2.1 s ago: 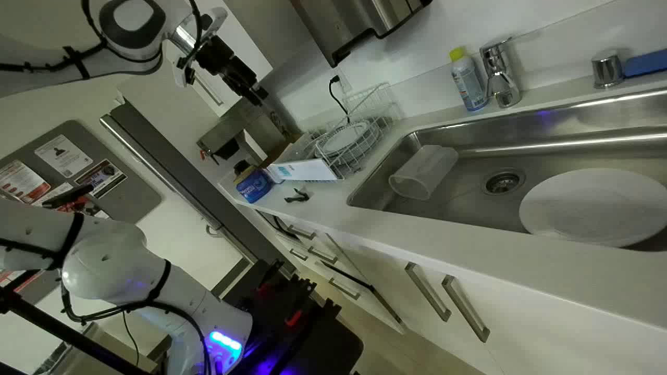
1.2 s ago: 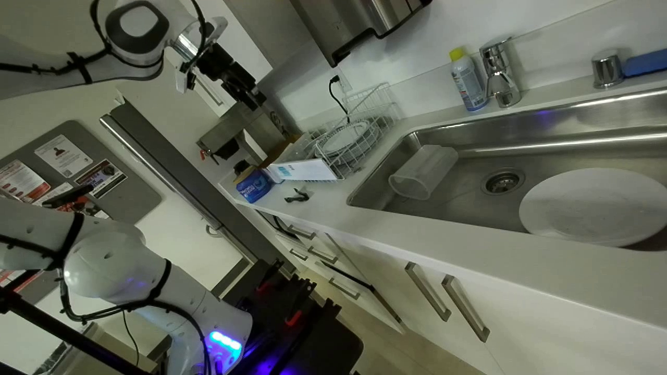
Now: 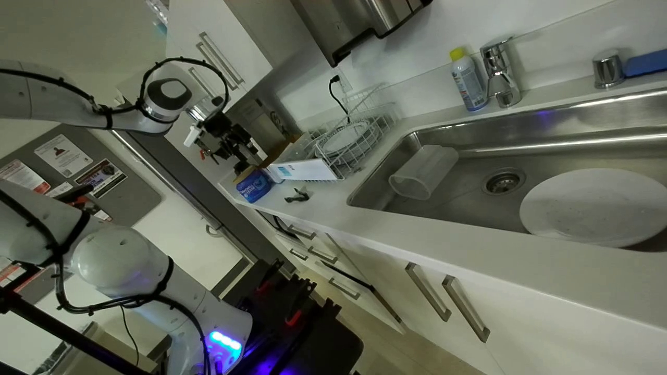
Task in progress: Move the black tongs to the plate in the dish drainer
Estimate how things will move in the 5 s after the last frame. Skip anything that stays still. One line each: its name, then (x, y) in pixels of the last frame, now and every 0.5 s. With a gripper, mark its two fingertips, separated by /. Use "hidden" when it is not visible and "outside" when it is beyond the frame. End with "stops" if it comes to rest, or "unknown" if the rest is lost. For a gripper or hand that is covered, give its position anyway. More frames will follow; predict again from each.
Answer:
gripper: (256, 153)/(246, 161) (257, 154)/(246, 162) (264, 169)/(250, 178) (271, 189)/(253, 199) (274, 192)/(256, 203) (280, 189)/(264, 205) (283, 186)/(272, 202) (285, 187)/(275, 202) (291, 192)/(280, 207) (294, 194)/(284, 210) (295, 199)/(290, 207)

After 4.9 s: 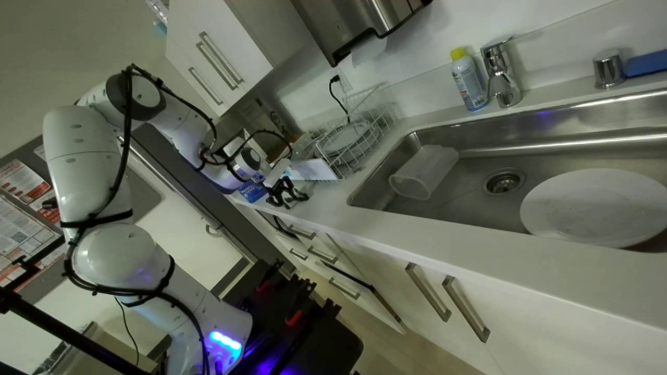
black tongs: (298, 196) (296, 197) (283, 186) (268, 173) (262, 167) (269, 155) (282, 145) (298, 141) (314, 137) (324, 140) (329, 145)
gripper: (295, 198)/(289, 208) (294, 202)/(293, 203) (289, 201)/(288, 202) (267, 188)/(266, 190) (264, 167)/(264, 168) (267, 164)/(267, 166) (289, 133)/(289, 135) (306, 135)/(305, 137) (318, 138)/(318, 140) (326, 140)/(325, 143) (324, 136)/(321, 150)

